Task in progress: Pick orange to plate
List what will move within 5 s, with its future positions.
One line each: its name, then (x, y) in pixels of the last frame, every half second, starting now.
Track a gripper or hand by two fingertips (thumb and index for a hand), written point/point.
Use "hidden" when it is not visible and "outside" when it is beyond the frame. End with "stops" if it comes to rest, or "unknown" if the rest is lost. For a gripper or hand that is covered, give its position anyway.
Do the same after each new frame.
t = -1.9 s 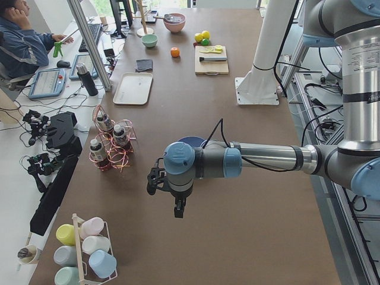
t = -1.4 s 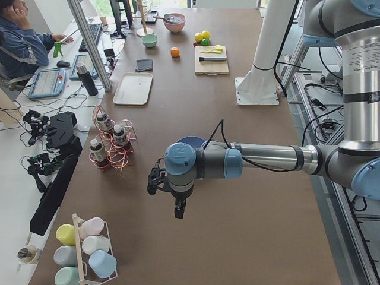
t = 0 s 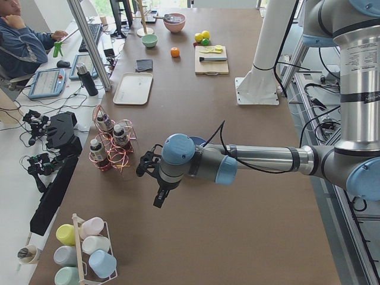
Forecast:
blue plate: (192, 152) (192, 152) (192, 152) (192, 152) (192, 152) (191, 147) (188, 137) (185, 128) (184, 115) (184, 99) (184, 84)
hand on the right: (61, 33)/(68, 34) (41, 22)/(44, 19) (23, 11)/(21, 5) (23, 12)/(22, 6) (23, 12)/(22, 6) (23, 12)/(22, 7) (23, 13)/(22, 8) (23, 14)/(22, 10) (33, 18)/(33, 15) (50, 23)/(53, 23) (65, 29)/(71, 31)
robot's left gripper: (159, 202)/(169, 182) (156, 190)/(167, 171) (163, 189)/(170, 171) (176, 184)/(181, 167) (182, 182)/(186, 166) (185, 180)/(189, 165) (188, 176)/(189, 169) (185, 162)/(185, 160) (175, 122)/(175, 121) (179, 104)/(179, 103) (186, 96)/(186, 96)
robot's right gripper: (193, 6)/(193, 2) (188, 6)/(187, 2) (183, 18)/(183, 14) (181, 29)/(182, 24) stops

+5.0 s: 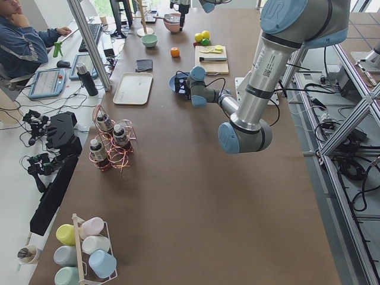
hand on the left: (12, 18)/(7, 17) (12, 18)/(7, 17) (12, 17)/(8, 17) (12, 17)/(8, 17) (12, 16)/(9, 15) (13, 16)/(9, 13) outside outside (35, 21)/(41, 26) (28, 20)/(30, 22) (18, 17)/(16, 16)
hand on the right: (65, 28)/(71, 31) (65, 29)/(71, 31) (65, 29)/(71, 31) (65, 29)/(71, 31) (66, 29)/(72, 32) (66, 30)/(72, 32) outside outside (39, 27)/(43, 30) outside outside
robot's left gripper: (186, 96)/(186, 95) (182, 100)/(182, 97) (170, 121)/(171, 108) (161, 158)/(167, 141) (160, 197)/(168, 177) (167, 216)/(175, 194) (167, 216)/(176, 195) (168, 217)/(176, 195) (168, 217)/(176, 195) stops
robot's right gripper: (181, 32)/(182, 27) (181, 32)/(182, 27) (181, 32)/(182, 27) (181, 32)/(182, 27) (181, 33)/(182, 27) (180, 36)/(181, 30) (174, 46)/(175, 40) (172, 52)/(173, 46) (173, 57)/(174, 51) stops

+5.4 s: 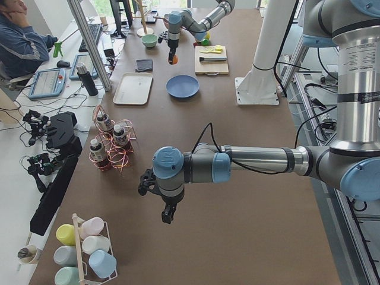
orange: (173, 59) (178, 69) (182, 79) (184, 85) stops
hand on the left: (10, 15)/(5, 12) (10, 16)/(5, 13) (10, 16)/(4, 14) (10, 16)/(5, 14) (12, 15)/(7, 13) (14, 15)/(10, 12) (15, 14)/(13, 10) (18, 11)/(19, 4) (17, 12)/(18, 5) stops
robot's right gripper: (171, 65)/(173, 60) (176, 80)/(180, 75) (180, 89)/(185, 84) (180, 90)/(185, 83) (174, 81)/(179, 74) (168, 48)/(171, 41) (173, 21)/(173, 15) (186, 9)/(185, 3) (197, 4)/outside stops

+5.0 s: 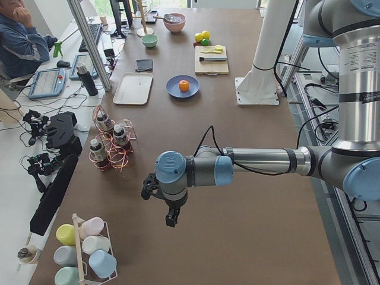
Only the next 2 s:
hand on the left: (15, 14)/(17, 8) (15, 12)/(17, 5) (16, 10)/(17, 3) (17, 9)/(19, 1) (21, 9)/(24, 1)

